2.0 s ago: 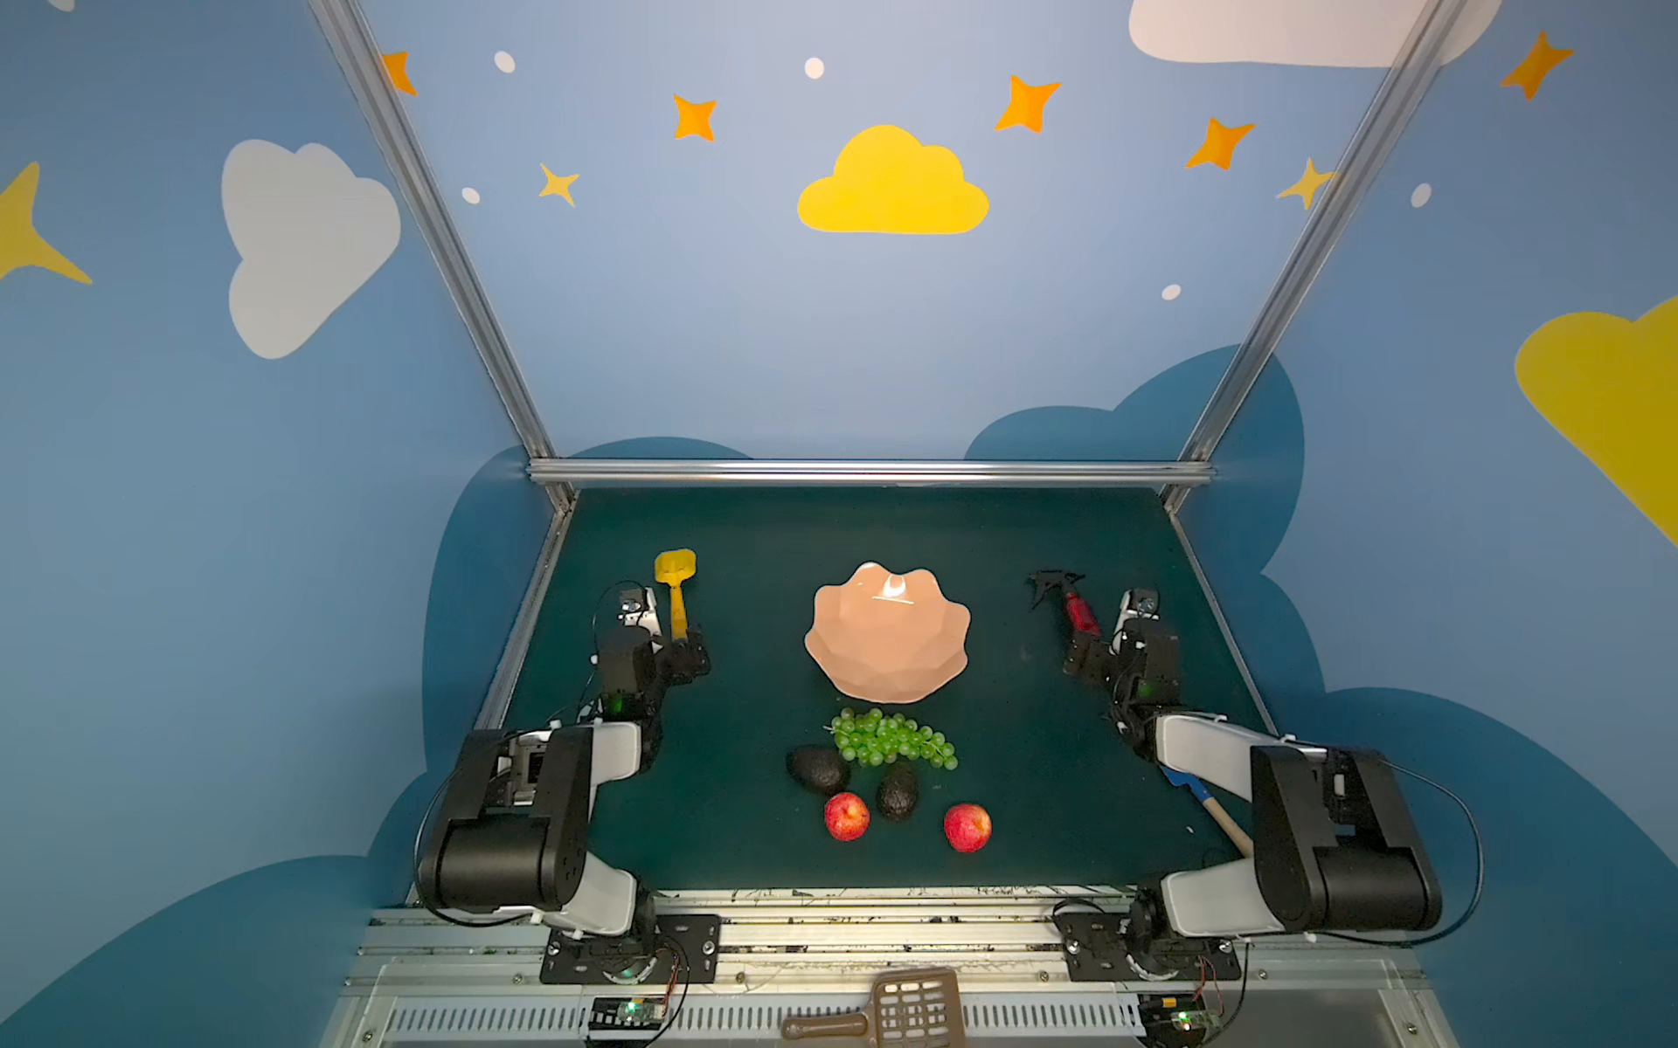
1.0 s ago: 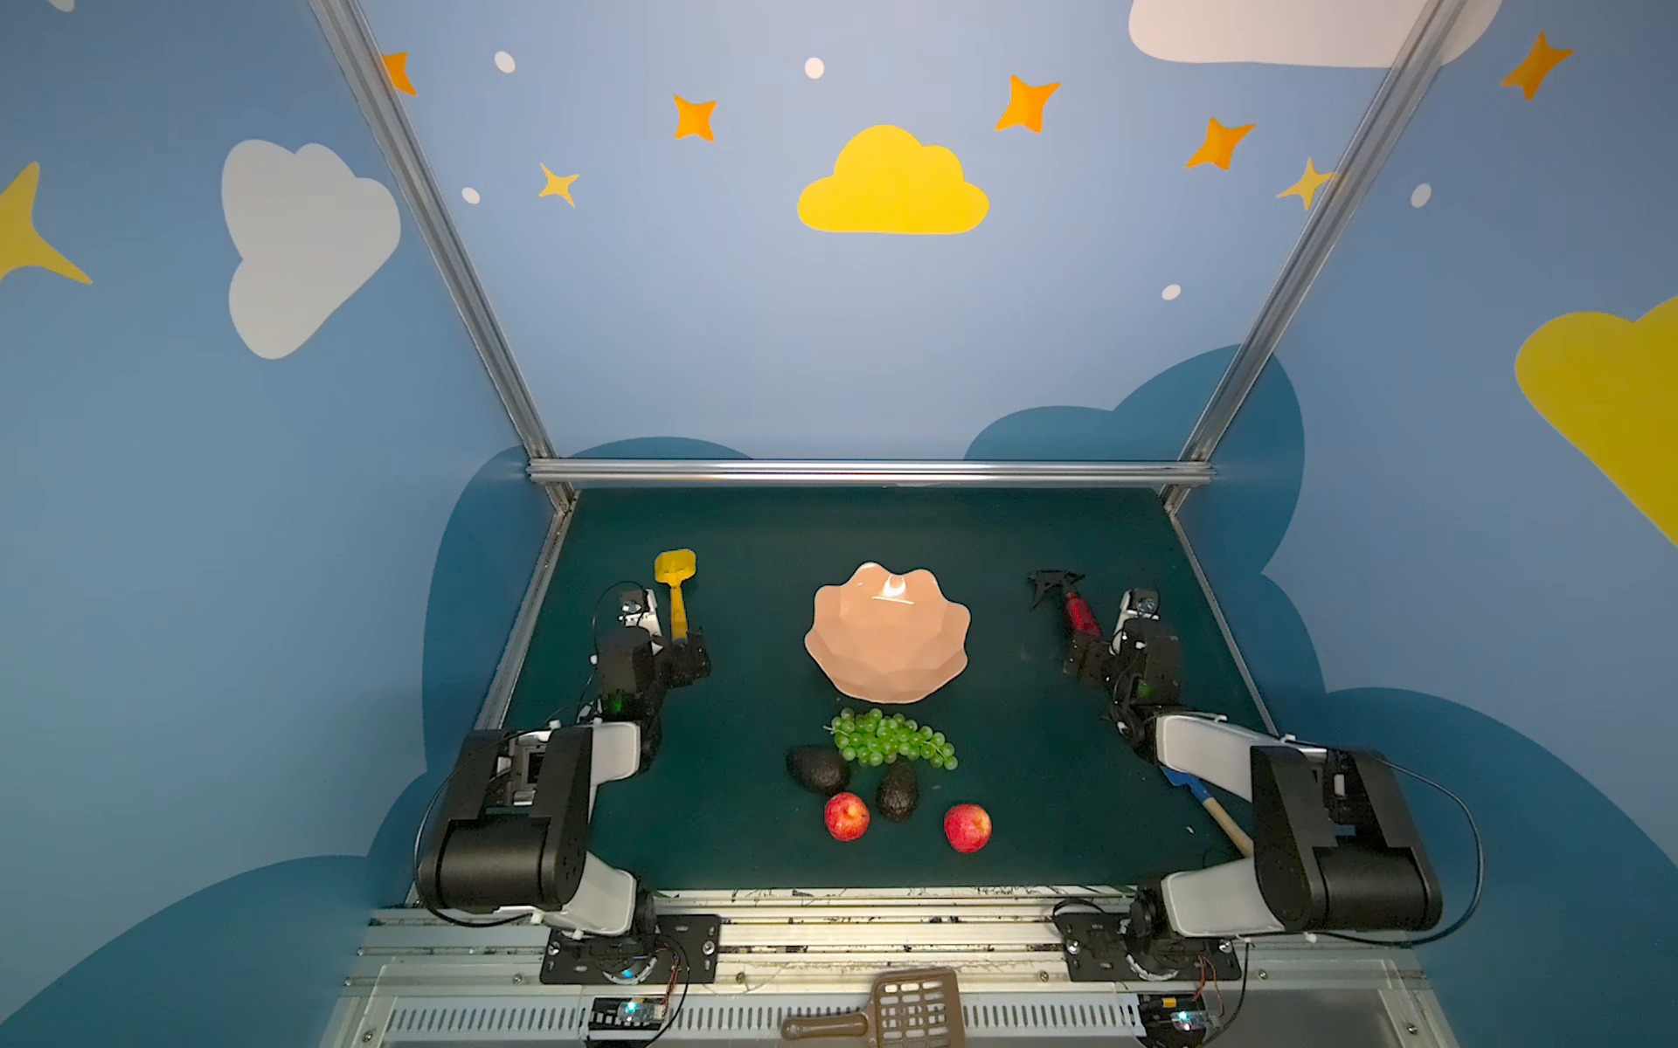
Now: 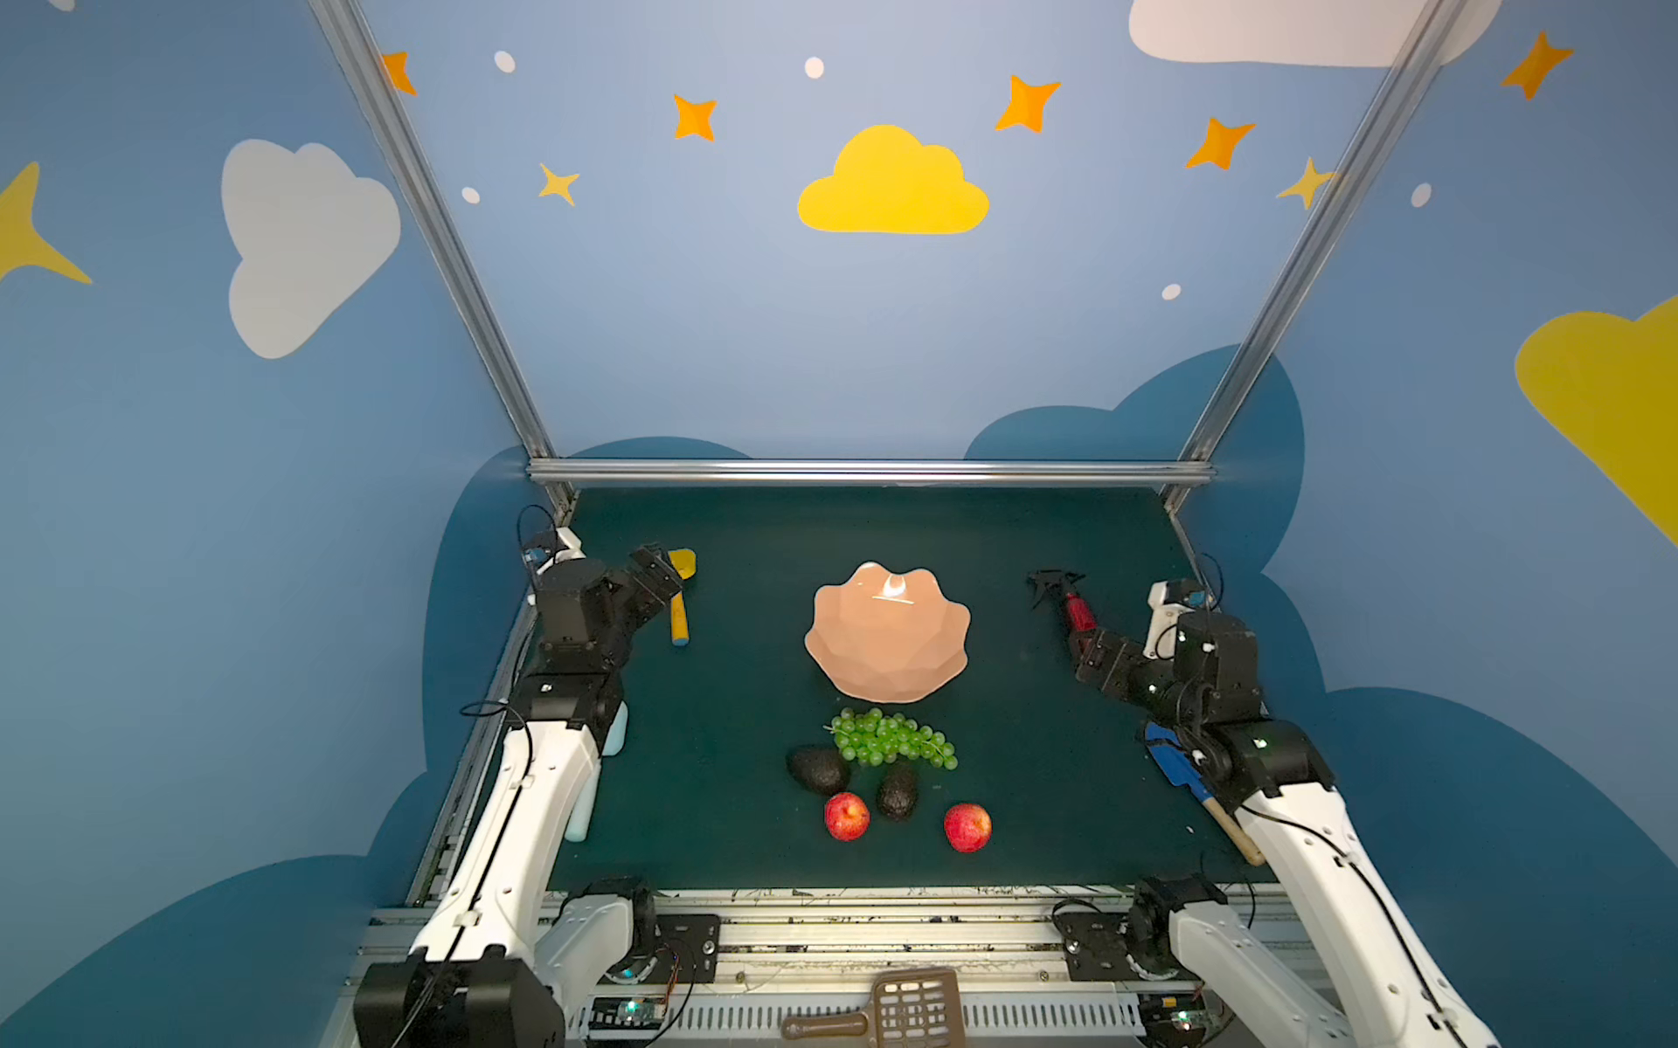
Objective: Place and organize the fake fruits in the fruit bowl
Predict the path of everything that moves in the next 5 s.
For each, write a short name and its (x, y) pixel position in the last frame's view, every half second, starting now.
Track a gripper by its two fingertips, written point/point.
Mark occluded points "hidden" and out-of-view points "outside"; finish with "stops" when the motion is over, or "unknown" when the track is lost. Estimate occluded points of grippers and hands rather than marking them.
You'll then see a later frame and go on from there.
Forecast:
red apple: (968, 828) (968, 828) (966, 828) (965, 828) hidden hidden (894, 631) (889, 622) (897, 645) stops
left gripper: (679, 584)/(658, 548) (711, 612)/(694, 578) (724, 624)/(706, 589) (720, 627)/(704, 593) (720, 650)/(703, 615) (735, 700)/(725, 659) (775, 741)/(770, 693) (802, 766)/(802, 717) (828, 786)/(834, 742) (820, 783)/(830, 743) (813, 779)/(825, 742)
right gripper: (1075, 676)/(1088, 631) (998, 794)/(1004, 746) (955, 837)/(963, 795) (954, 809)/(963, 774) (947, 686)/(950, 650) (885, 624)/(888, 590) (882, 637)/(887, 603) (905, 610)/(908, 568) (986, 650)/(989, 604) (992, 653)/(998, 606) (993, 645)/(1003, 598)

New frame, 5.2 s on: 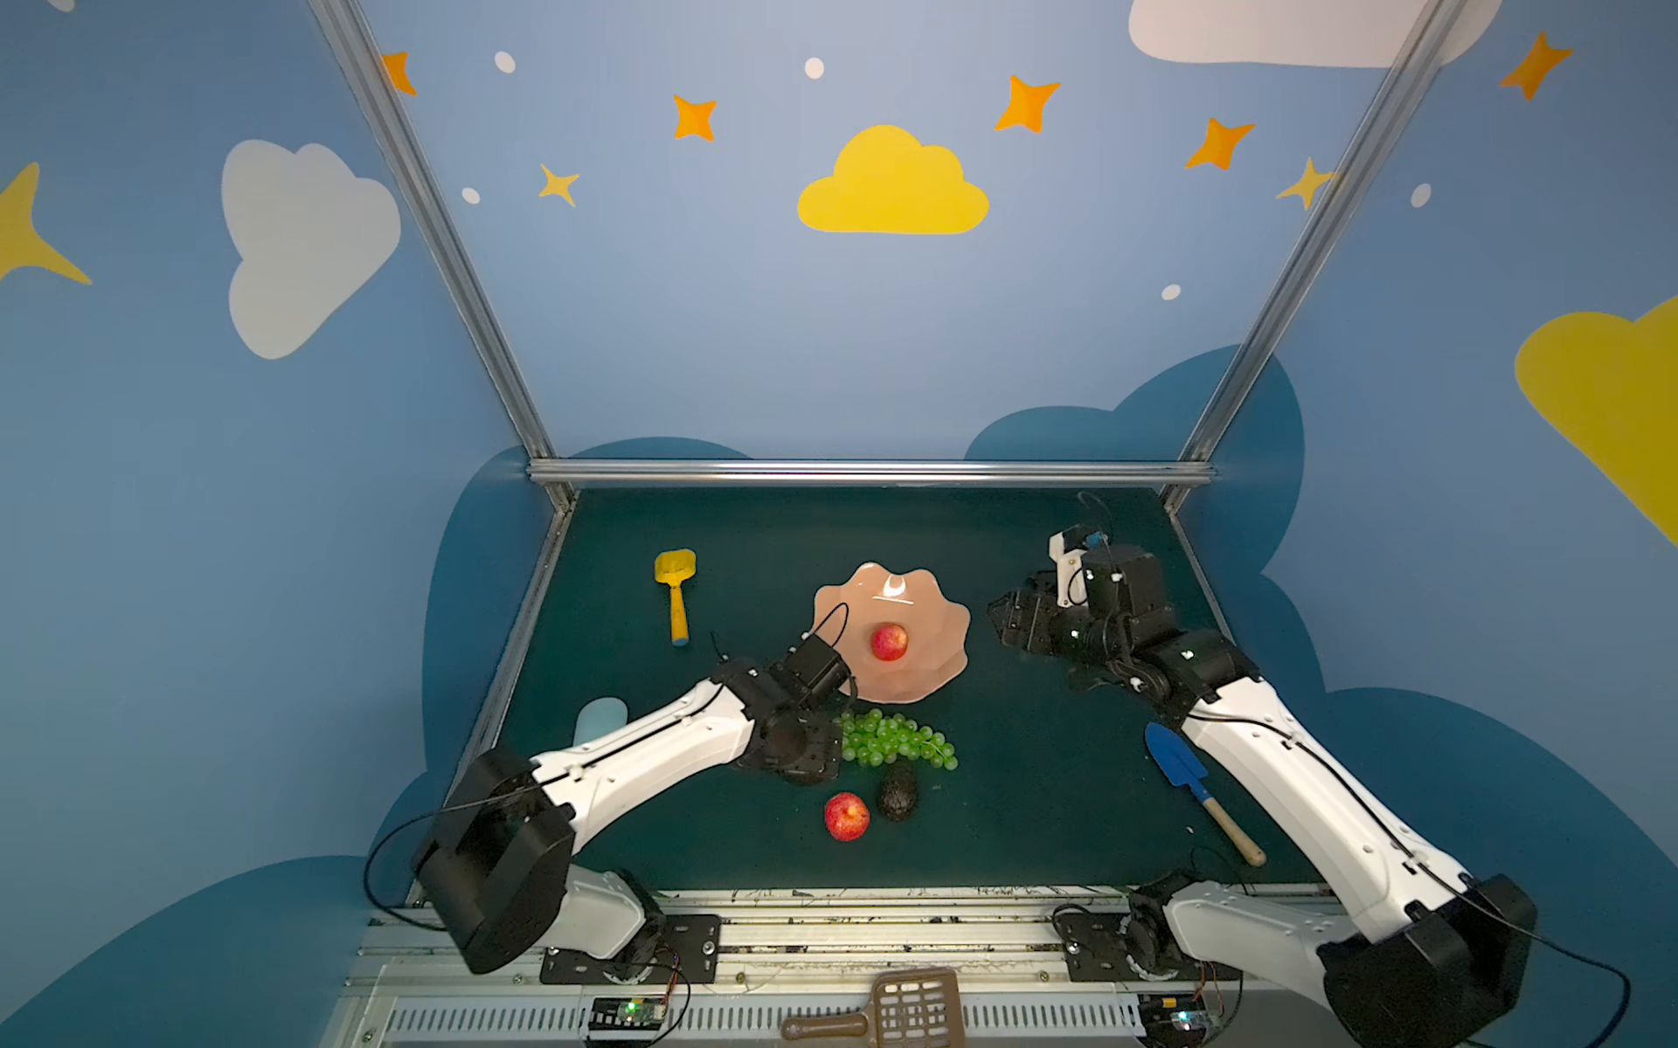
dark avocado: (808, 760) hidden (855, 655) (862, 653) (881, 650) stops
dark avocado: (897, 789) (897, 789) (897, 789) (897, 789) (897, 789) (896, 789) (897, 789) (902, 789) hidden (914, 651) (911, 666)
left gripper: (810, 778)/(823, 741) (845, 673)/(850, 634) (857, 673)/(872, 638) (865, 671)/(880, 637) (894, 658)/(893, 611) (794, 621)/(783, 578) (705, 649)/(679, 610) (709, 663)/(685, 624) (750, 716)/(738, 671) (813, 796)/(815, 745) (848, 827)/(857, 780)
right gripper: (994, 642)/(1004, 595) (999, 654)/(1007, 609) (1004, 687)/(1012, 642) (997, 740)/(1000, 693) (973, 799)/(975, 751) (908, 816)/(911, 769) (882, 806)/(890, 769) (906, 778)/(911, 742) (929, 704)/(929, 666) (905, 665)/(905, 630) (911, 668)/(910, 627)

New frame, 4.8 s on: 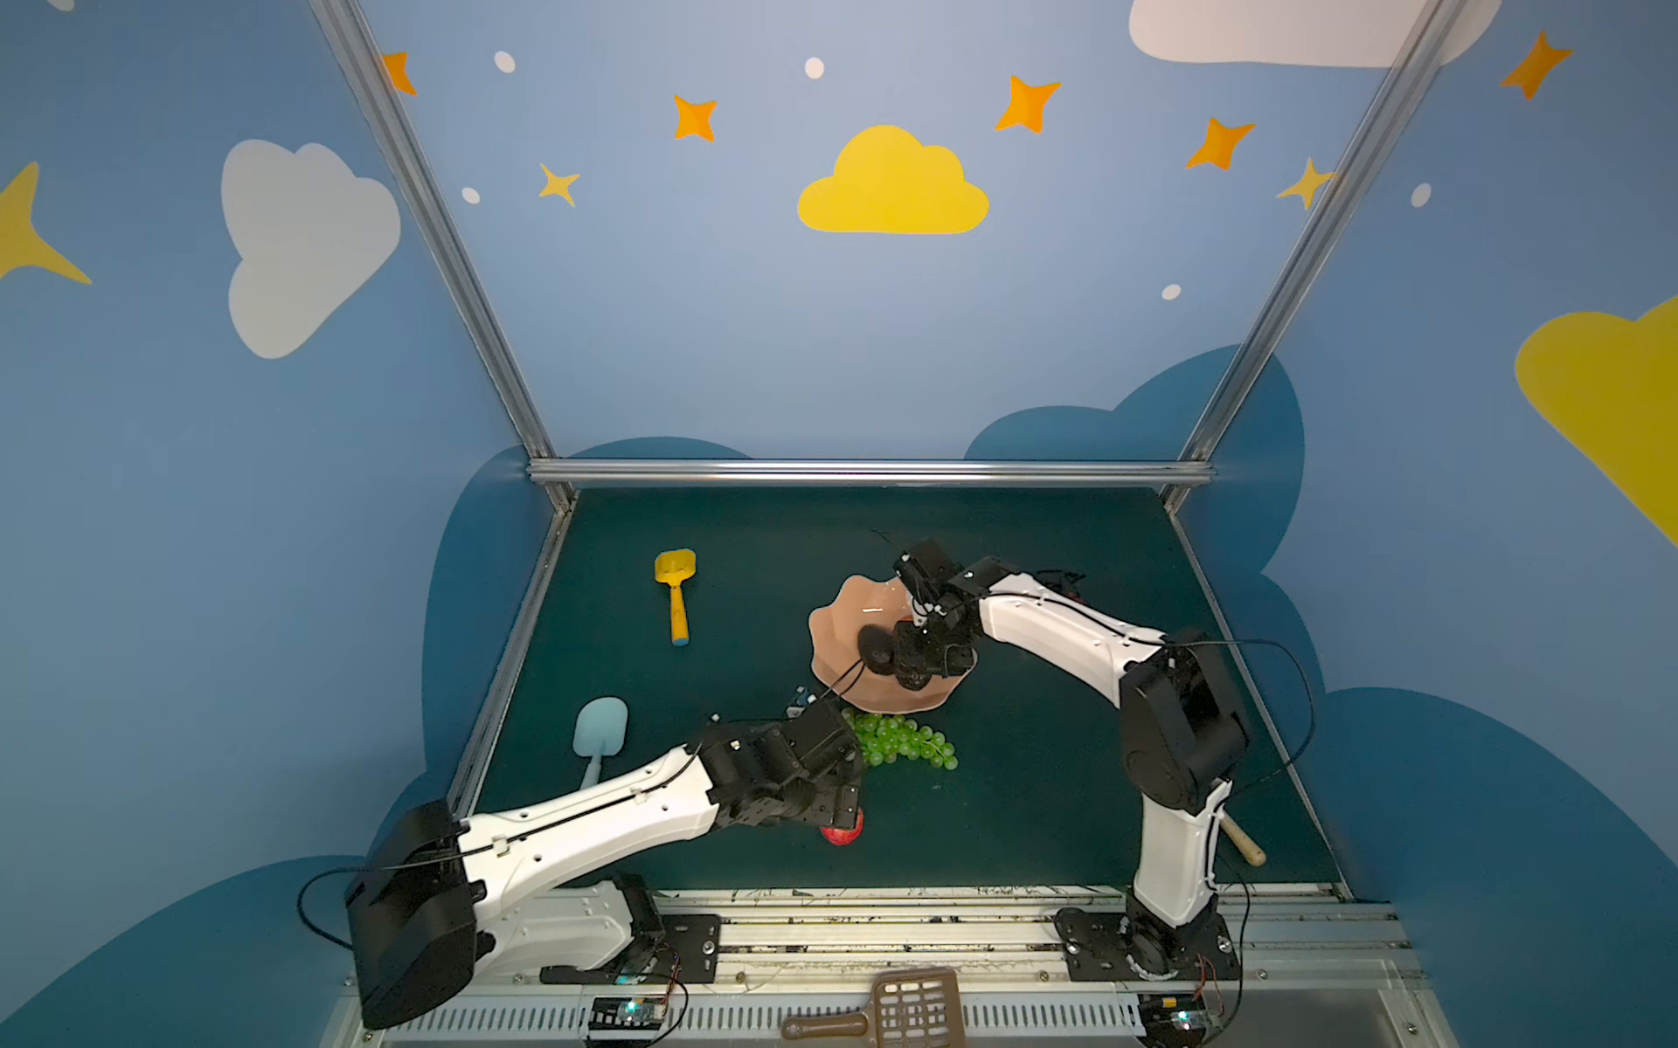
red apple: (839, 820) (839, 820) (834, 823) (842, 825) (839, 825) (839, 823) hidden hidden (857, 673) stops
left gripper: (844, 825)/(852, 778) (855, 831)/(868, 783) (842, 823)/(852, 794) (842, 781)/(847, 736) (857, 844)/(871, 794) (842, 843)/(855, 801) (833, 723)/(836, 682) (861, 673)/(869, 636) (869, 671)/(877, 632) (837, 638)/(833, 593) (740, 619)/(721, 572)
right gripper: (905, 676)/(905, 637) (923, 652)/(920, 608) (981, 655)/(986, 608) (989, 671)/(994, 624) (989, 684)/(994, 637) (994, 692)/(999, 645) (981, 732)/(981, 683) (965, 803)/(949, 758) (944, 793)/(928, 748) (923, 786)/(908, 743) (901, 776)/(886, 735)

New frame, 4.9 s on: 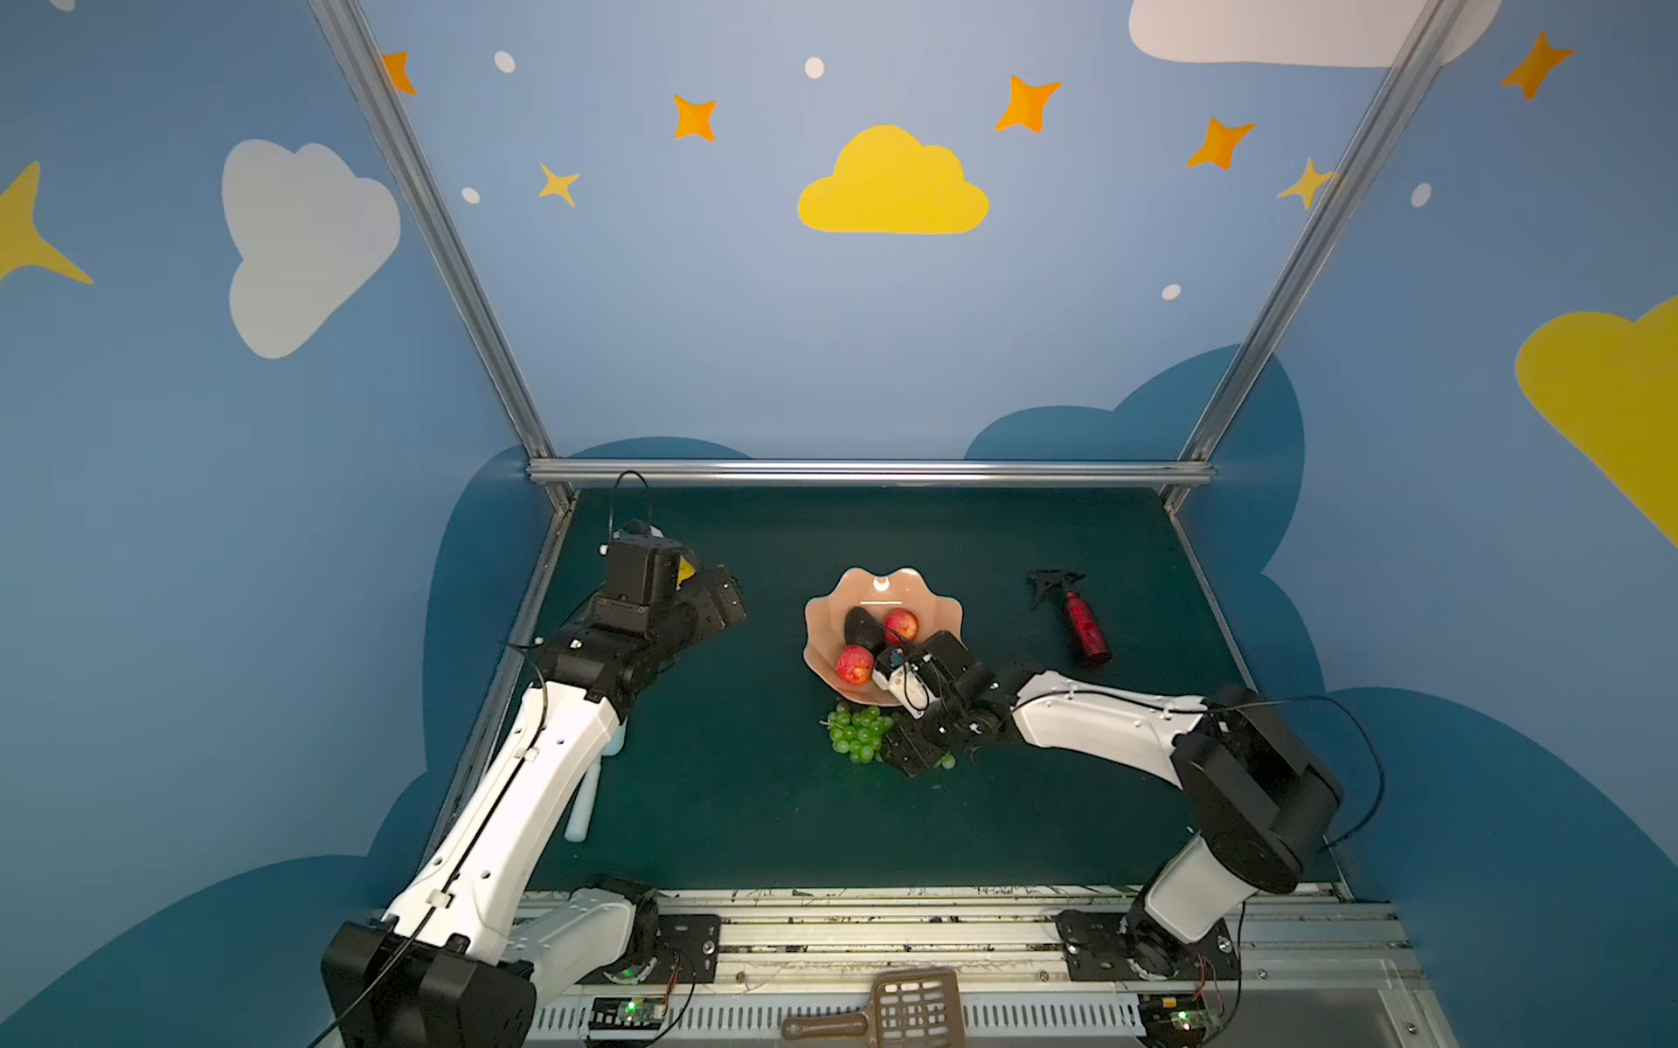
green grape bunch: (884, 741) (874, 751) (881, 741) (887, 662) (881, 645) stops
left gripper: (742, 618)/(724, 571) (724, 622)/(706, 581) (715, 620)/(695, 579) (710, 616)/(689, 574) (709, 616)/(688, 574) (705, 626)/(692, 592) (687, 684)/(679, 652) (697, 671)/(689, 645) stops
right gripper: (902, 776)/(886, 734) (896, 779)/(884, 747) (912, 769)/(901, 741) (917, 692)/(907, 668) (902, 668)/(891, 643) (933, 655)/(920, 613) (1059, 681)/(1062, 642) stops

